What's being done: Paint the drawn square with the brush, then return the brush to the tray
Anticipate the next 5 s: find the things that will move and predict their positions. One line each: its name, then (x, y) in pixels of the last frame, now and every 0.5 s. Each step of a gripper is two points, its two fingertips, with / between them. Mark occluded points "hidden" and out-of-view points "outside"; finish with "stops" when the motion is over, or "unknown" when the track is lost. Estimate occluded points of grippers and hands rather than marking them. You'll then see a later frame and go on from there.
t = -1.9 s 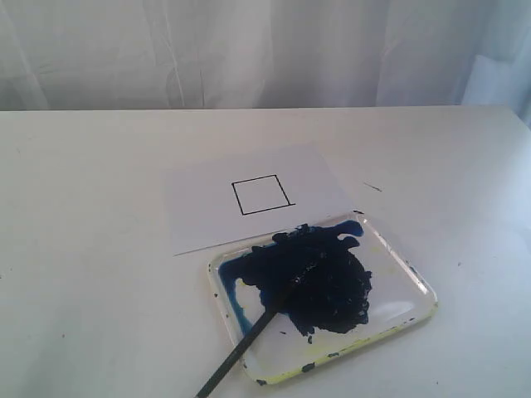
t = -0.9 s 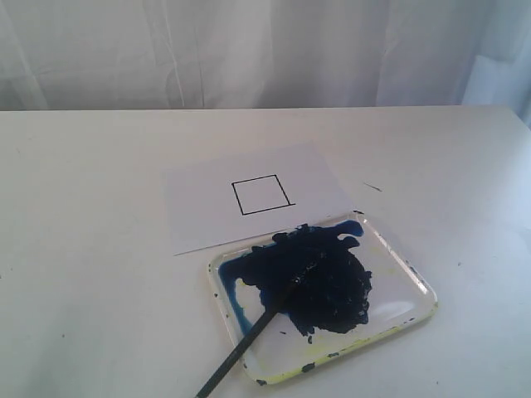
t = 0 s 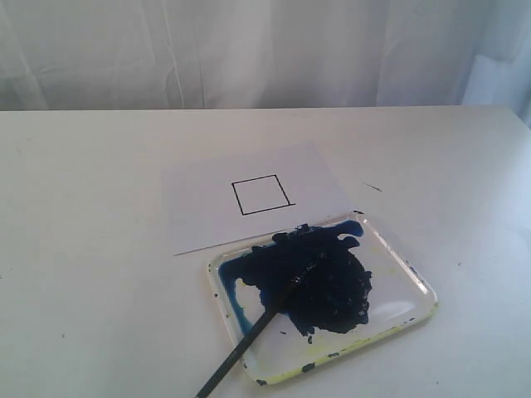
robot's left gripper: outside outside (7, 259)/(11, 258) (13, 259)/(16, 259) (18, 260)/(21, 260) (21, 261)/(24, 261) (40, 267)/(43, 268) (66, 278)/(68, 279) (67, 278)/(70, 279) (67, 277)/(70, 278) (77, 277)/(80, 278)
robot's right gripper: outside outside outside outside (487, 84)/(487, 84) (416, 91)/(416, 91) (387, 135)/(387, 135) (360, 157)/(360, 157) (356, 162)/(356, 162) (357, 162)/(357, 162) (357, 166)/(357, 166)

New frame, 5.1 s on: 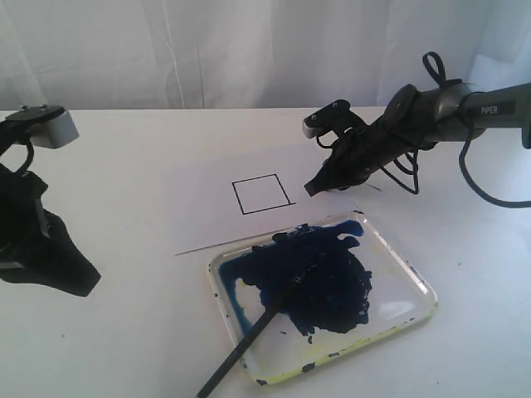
black paintbrush: (257, 328) (257, 328) (257, 328) (257, 328) (257, 328) (257, 328) (257, 328) (255, 329) (244, 330) (234, 331) (213, 298)
robot's left gripper: (82, 282)/(85, 284) (98, 308)/(126, 327) (114, 329)/(157, 356) (163, 346)/(205, 369) (187, 370)/(227, 395) (192, 374)/outside (198, 371)/(236, 396) (199, 372)/(237, 396) (214, 377)/(228, 386) (197, 381)/(210, 391) (155, 312)/(165, 326)

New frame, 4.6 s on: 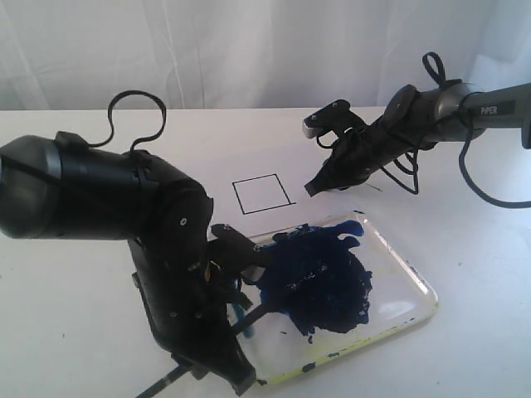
black paintbrush: (231, 332) (208, 289) (184, 247) (137, 223) (138, 196) (171, 183) (179, 180) (181, 179) (183, 180) (180, 183) (169, 181)
robot's left gripper: (194, 368)/(206, 379) (153, 297)/(161, 311) (152, 252)/(157, 267) (103, 228)/(108, 240) (102, 202)/(107, 213) (142, 185)/(146, 195) (151, 175)/(155, 185) (160, 178)/(164, 187) (153, 179)/(157, 188) (151, 185)/(154, 195) (139, 184)/(142, 193)

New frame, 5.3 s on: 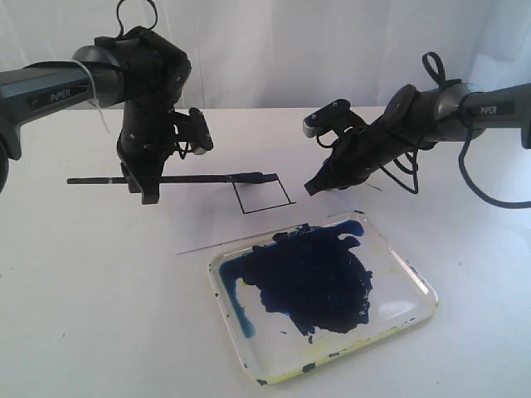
black paintbrush: (165, 179) (162, 177) (166, 171) (160, 184) (148, 184) (151, 172) (162, 175) (173, 187) (181, 182) (178, 181) (184, 177)
robot's left gripper: (134, 180)/(137, 190) (128, 175)/(130, 185) (135, 166)/(138, 176) (122, 189)/(125, 199) (112, 183)/(115, 193) (118, 177)/(121, 188) (131, 179)/(136, 189) (137, 193)/(141, 203) (148, 184)/(151, 194) (146, 181)/(149, 191) (151, 175)/(153, 186)

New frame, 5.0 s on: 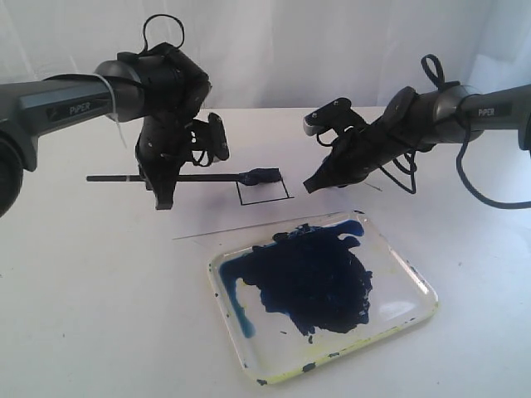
black paintbrush: (184, 177) (186, 179) (188, 182) (190, 186) (188, 186) (189, 190) (189, 194) (185, 192) (183, 190) (175, 194) (172, 196)
white paper with drawn square: (256, 188) (256, 189) (257, 192) (259, 198) stops
robot's left gripper: (151, 175)/(153, 186) (155, 181)/(156, 191) (152, 180)/(153, 190) (156, 181)/(157, 191) (157, 185)/(158, 195) (152, 190)/(154, 200) (154, 191)/(155, 202) (151, 189)/(152, 199) (149, 186)/(150, 197) (138, 193)/(138, 203) (136, 192)/(136, 203)

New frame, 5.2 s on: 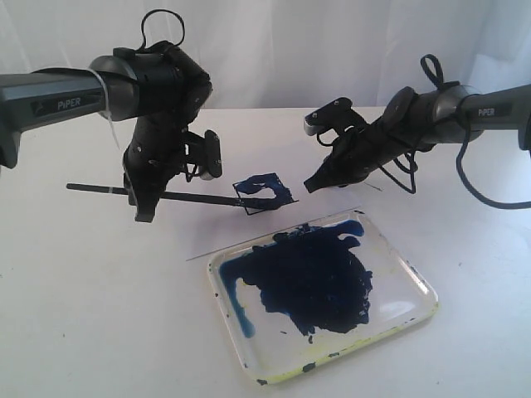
black paintbrush: (172, 196) (159, 196) (152, 193) (147, 197) (145, 199) (148, 182) (156, 175) (164, 177) (169, 177) (170, 172) (168, 165)
robot's left gripper: (136, 192)/(136, 203) (128, 194)/(128, 204) (117, 189)/(118, 200) (117, 193)/(119, 204) (105, 203)/(106, 213) (105, 189)/(108, 200) (129, 168)/(131, 179) (128, 173)/(129, 184) (147, 172)/(147, 183) (127, 156)/(127, 168) (144, 162)/(144, 173)

